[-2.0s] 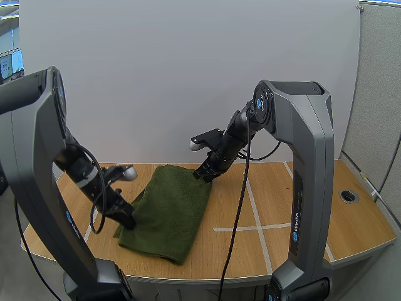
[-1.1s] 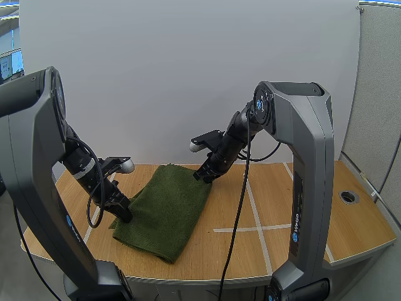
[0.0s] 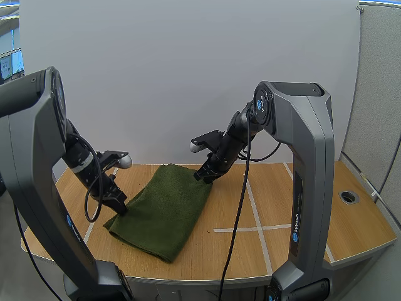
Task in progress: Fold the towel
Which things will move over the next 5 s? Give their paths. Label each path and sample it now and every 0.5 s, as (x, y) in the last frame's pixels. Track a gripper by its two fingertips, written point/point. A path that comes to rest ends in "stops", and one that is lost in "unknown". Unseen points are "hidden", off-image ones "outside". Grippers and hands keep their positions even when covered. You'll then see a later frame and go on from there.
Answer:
green towel: (160, 213) (157, 211) (158, 211) (158, 210) (160, 207) (164, 204) (159, 227) stops
robot's left gripper: (120, 232)/(120, 232) (112, 226)/(112, 226) (111, 231)/(114, 232) (109, 224)/(121, 229) (113, 208)/(126, 213) (118, 209)/(131, 214) (118, 205)/(131, 210) (120, 202)/(132, 208) (133, 200)/(144, 207) (136, 201)/(147, 207) (136, 206)/(146, 212)
robot's right gripper: (203, 199)/(204, 199) (203, 200)/(204, 200) (203, 200)/(204, 200) (203, 200)/(204, 199) (202, 189)/(202, 189) (197, 193)/(210, 186) (191, 201)/(204, 197) (178, 228)/(178, 228) (172, 244)/(172, 244) (175, 248)/(175, 248) (173, 252)/(173, 252)

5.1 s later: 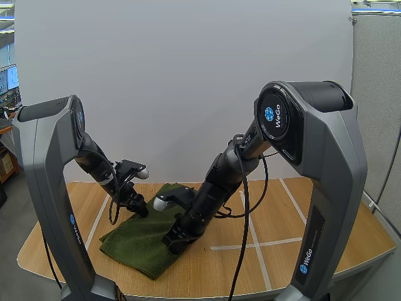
robot's left gripper: (138, 210)/(148, 215) (143, 210)/(152, 214) (145, 208)/(154, 212) (146, 207)/(154, 211) (144, 207)/(152, 211) (141, 205)/(149, 210) (146, 212)/(154, 216) (147, 208)/(153, 211) (150, 206)/(150, 206) (147, 197)/(147, 197) (145, 189)/(154, 193)

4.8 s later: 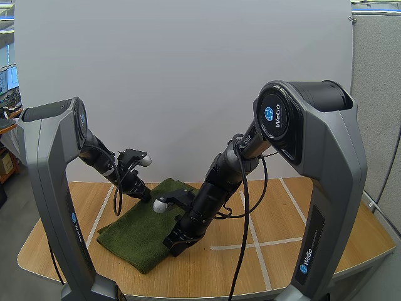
green towel: (156, 224) (156, 224) (156, 224) (156, 224) (156, 224) (156, 224) (156, 224) (167, 223) (180, 222) (189, 227) (193, 232)
robot's left gripper: (149, 199)/(150, 199) (143, 173)/(155, 177) (151, 204)/(152, 204) (142, 238)/(142, 238) (140, 235)/(140, 235) (137, 234)/(137, 234) (137, 234)/(137, 234) (136, 234)/(136, 234) (132, 213)/(132, 213) (127, 213)/(129, 214) (115, 219)/(121, 222)
robot's right gripper: (173, 255)/(173, 255) (182, 228)/(182, 228) (193, 185)/(193, 185) (190, 188)/(190, 188) (207, 184)/(219, 180) (205, 192)/(219, 191) (197, 197)/(210, 198) (201, 200)/(203, 201) (225, 199)/(227, 199) (248, 213)/(249, 213) (247, 232)/(248, 233)

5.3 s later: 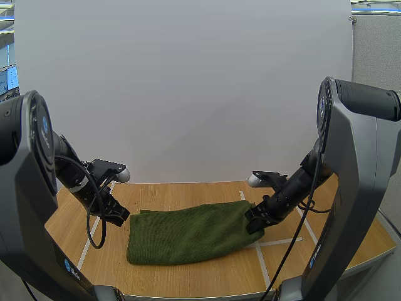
robot's left gripper: (115, 220)/(121, 222) (116, 220)/(122, 223) (125, 212)/(131, 214) (128, 219)/(128, 219) (139, 232)/(139, 232) (139, 230)/(139, 231) (139, 229)/(140, 229) (153, 215)/(153, 215) (184, 203)/(184, 203) (195, 214)/(195, 214) (195, 215)/(195, 215)
robot's right gripper: (250, 232)/(252, 231) (242, 232)/(260, 229) (238, 191)/(240, 191) (246, 204)/(248, 203) (243, 217)/(263, 215) (246, 218)/(266, 216) stops

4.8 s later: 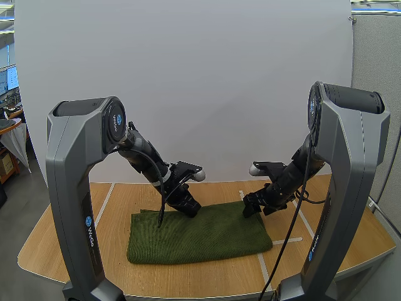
green towel: (199, 234) (199, 234) (199, 234) (199, 234) (199, 234) (199, 234) (201, 231) (204, 226) (193, 227) (182, 228) (172, 224)
robot's left gripper: (194, 216)/(194, 216) (196, 210)/(196, 210) (194, 228)/(194, 228) (195, 233)/(195, 233) (195, 233)/(195, 233) (195, 233)/(195, 233) (195, 226)/(195, 226) (172, 193)/(172, 193) (145, 199)/(145, 199) (138, 203)/(138, 203) (124, 217)/(124, 217)
robot's right gripper: (246, 215)/(266, 214) (246, 215)/(266, 214) (246, 215)/(266, 214) (245, 216)/(265, 216) (233, 217)/(252, 221) (237, 224)/(240, 224) (237, 209)/(240, 210) (237, 203)/(239, 203) (209, 209)/(211, 209) (190, 204)/(193, 204) (195, 199)/(197, 199)

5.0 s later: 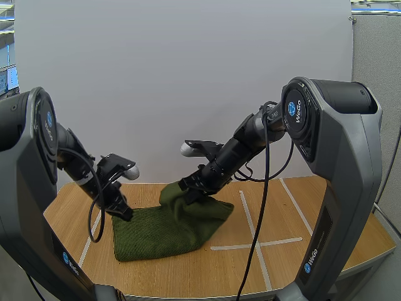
green towel: (172, 224) (187, 224) (212, 220) (211, 220) (210, 220) (205, 221) (196, 222) (187, 223) (182, 225) (175, 226) (174, 222)
robot's left gripper: (124, 217)/(124, 217) (132, 225)/(132, 225) (164, 220)/(164, 220) (176, 227)/(176, 227) (181, 229)/(181, 229) (181, 229)/(181, 229) (182, 229)/(182, 229) (175, 219)/(175, 219) (160, 208)/(160, 208) (144, 210)/(144, 210) (144, 211)/(144, 211)
robot's right gripper: (195, 199)/(197, 199) (223, 197)/(225, 196) (244, 198)/(246, 197) (243, 199)/(245, 199) (237, 198)/(239, 198) (210, 201)/(212, 200) (192, 201)/(194, 200) (186, 199)/(188, 199) (185, 201)/(187, 201) (172, 211)/(174, 210) (157, 197)/(177, 193)

